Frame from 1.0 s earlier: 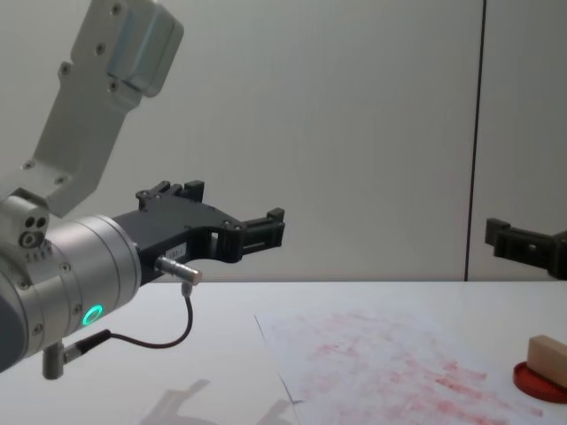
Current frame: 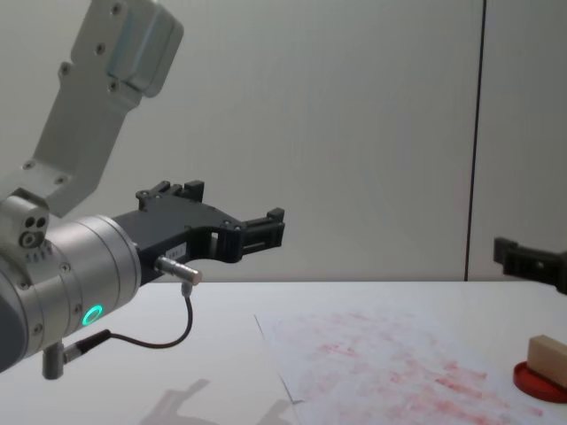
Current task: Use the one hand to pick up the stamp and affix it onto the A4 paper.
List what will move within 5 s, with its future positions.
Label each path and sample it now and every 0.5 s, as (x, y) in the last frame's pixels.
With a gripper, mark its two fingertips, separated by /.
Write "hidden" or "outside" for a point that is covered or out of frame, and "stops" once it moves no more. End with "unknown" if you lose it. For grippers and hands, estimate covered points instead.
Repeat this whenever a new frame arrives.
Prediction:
wooden block stamp: (555, 363) (555, 363) (555, 363) (557, 363) (559, 362) (541, 343) (484, 331) (447, 353) (436, 385) (433, 401) (436, 381)
right gripper: (501, 250)/(565, 235) (519, 299)/(565, 283) (526, 343)/(565, 325) (536, 355)/(565, 342) (548, 359)/(565, 352) (531, 340)/(553, 334) (477, 330)/(500, 324) (440, 351)/(463, 345) (429, 384)/(452, 376) (426, 401)/(449, 393) (429, 380)/(452, 372)

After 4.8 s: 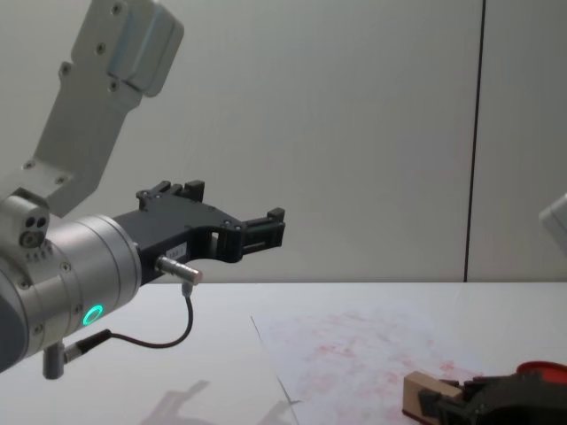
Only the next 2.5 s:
wooden block stamp: (432, 402) (440, 349) (490, 332) (532, 331) (555, 352) (560, 363)
right gripper: (425, 402)/(448, 393) (435, 347)/(458, 341) (483, 330)/(506, 324) (524, 329)/(547, 323) (545, 350)/(565, 344) (549, 360)/(565, 355)

